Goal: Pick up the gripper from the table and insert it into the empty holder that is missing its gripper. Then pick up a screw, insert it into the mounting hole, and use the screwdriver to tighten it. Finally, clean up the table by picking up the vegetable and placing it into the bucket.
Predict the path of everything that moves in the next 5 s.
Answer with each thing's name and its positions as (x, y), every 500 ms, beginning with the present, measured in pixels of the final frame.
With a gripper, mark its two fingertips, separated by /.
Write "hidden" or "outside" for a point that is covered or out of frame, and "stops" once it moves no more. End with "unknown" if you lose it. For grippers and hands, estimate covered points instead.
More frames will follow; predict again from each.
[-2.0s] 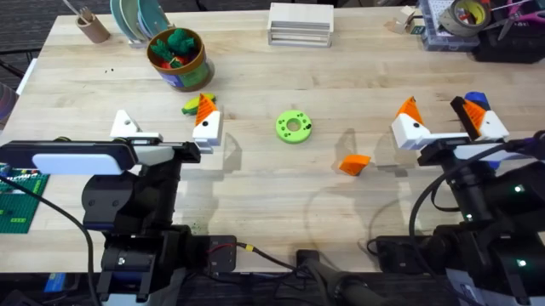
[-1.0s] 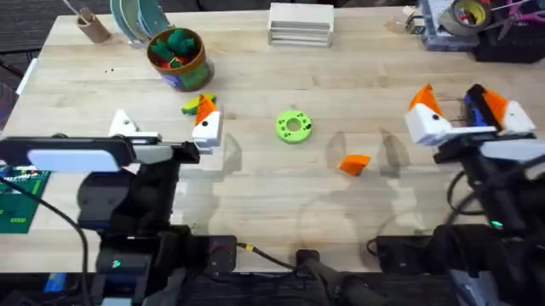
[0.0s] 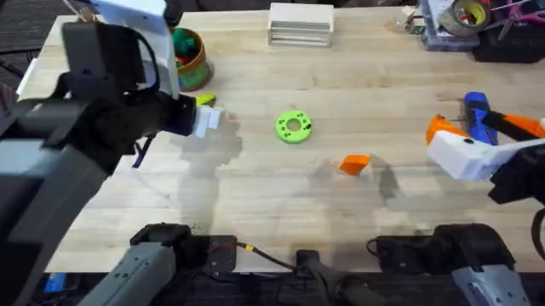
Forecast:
left gripper: (141, 95)/(204, 106) (146, 88)/(213, 101) (151, 81)/(222, 95) (129, 69)/(219, 84) (112, 62)/(215, 79) (112, 62)/(216, 79) (112, 62)/(216, 79) (102, 43)/(218, 63) (140, 71)/(237, 82) (157, 84)/(245, 97) (165, 91)/(248, 104)

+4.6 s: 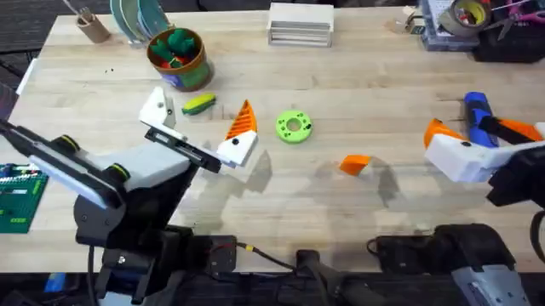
left gripper: (160, 87)/(247, 99) (166, 93)/(249, 105) (172, 99)/(250, 110) (178, 105)/(252, 116) (204, 110)/(272, 136) (231, 122)/(288, 167) (243, 129)/(294, 186) stops
right gripper: (434, 118)/(483, 122) (434, 118)/(483, 122) (434, 118)/(483, 122) (434, 118)/(483, 122) (434, 118)/(483, 122) (434, 118)/(483, 122) (421, 129)/(468, 127) (397, 145)/(440, 135) (366, 152)/(402, 136) (349, 163)/(382, 142) (346, 164)/(377, 144)

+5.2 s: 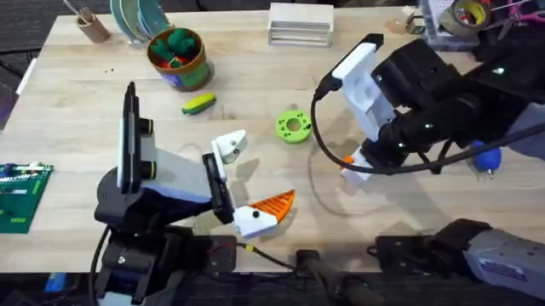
orange ribbed gripper finger: (354, 164) (354, 162) (355, 161) (362, 139) (346, 126) (313, 118) (290, 128) (270, 142) (261, 147) (256, 144) (247, 141)
left gripper: (245, 130)/(295, 190) (245, 130)/(295, 190) (245, 130)/(295, 190) (245, 130)/(295, 190) (245, 130)/(295, 190) (245, 130)/(295, 190) (245, 129)/(295, 190) (245, 129)/(295, 191) (244, 128)/(295, 191) (241, 126)/(294, 187) (233, 121)/(290, 176)
right gripper: (345, 164)/(376, 145) (347, 162)/(367, 151) (351, 162)/(361, 155) (359, 141)/(368, 134) (343, 128)/(350, 125) (311, 118)/(315, 124) (290, 125)/(294, 133) (272, 136)/(276, 146) (264, 140)/(268, 151) (260, 137)/(264, 148) (250, 133)/(254, 145)

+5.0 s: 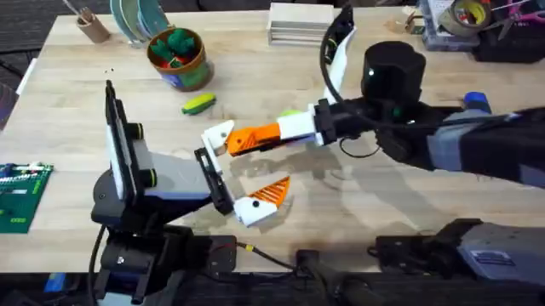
orange ribbed gripper finger: (247, 141) (241, 144) (239, 142) (237, 140) (236, 138) (236, 139) (244, 146) (254, 153) stops
left gripper: (233, 121)/(290, 176) (238, 124)/(292, 181) (236, 123)/(291, 180) (235, 122)/(290, 180) (235, 121)/(289, 179) (235, 122)/(289, 180) (255, 135)/(293, 193) (281, 154)/(295, 207) stops
right gripper: (250, 133)/(254, 145) (244, 136)/(249, 148) (240, 133)/(244, 145) (236, 129)/(240, 142) (235, 127)/(239, 140) (234, 129)/(238, 142) (242, 134)/(247, 147) (260, 120)/(268, 134) (276, 90)/(284, 99) (289, 93)/(295, 96) (291, 107)/(298, 107)

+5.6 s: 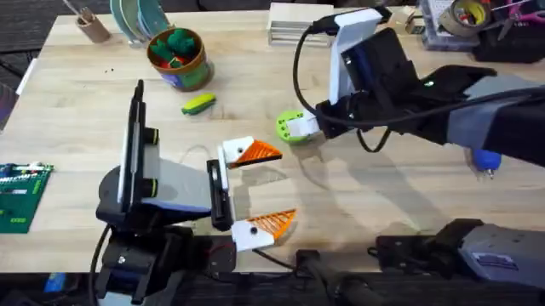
green ring-shaped screw holder: (294, 127) (294, 127) (294, 127) (294, 127) (293, 127) (297, 127) (306, 117) (310, 122) (311, 125) stops
right gripper: (295, 125)/(302, 121) (300, 129)/(305, 122) (304, 130)/(308, 122) (306, 129)/(308, 123) (306, 129)/(308, 124) (310, 128)/(312, 124) (319, 117)/(321, 113) (322, 123)/(323, 117) (324, 127)/(325, 120) stops

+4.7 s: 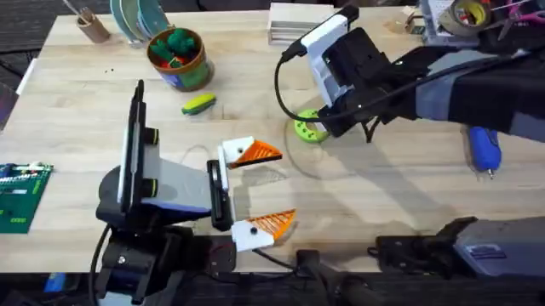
small black screw: hidden hidden hidden hidden hidden hidden hidden (311, 93) (289, 94) hidden hidden
right gripper: (324, 129)/(327, 122) (326, 126)/(328, 121) (327, 124)/(329, 120) (330, 125)/(331, 121) (326, 127)/(328, 123) (327, 127)/(328, 123) (326, 116)/(328, 112) (311, 93)/(314, 89) (280, 102)/(283, 98) (238, 146)/(242, 143) (234, 148)/(238, 144)

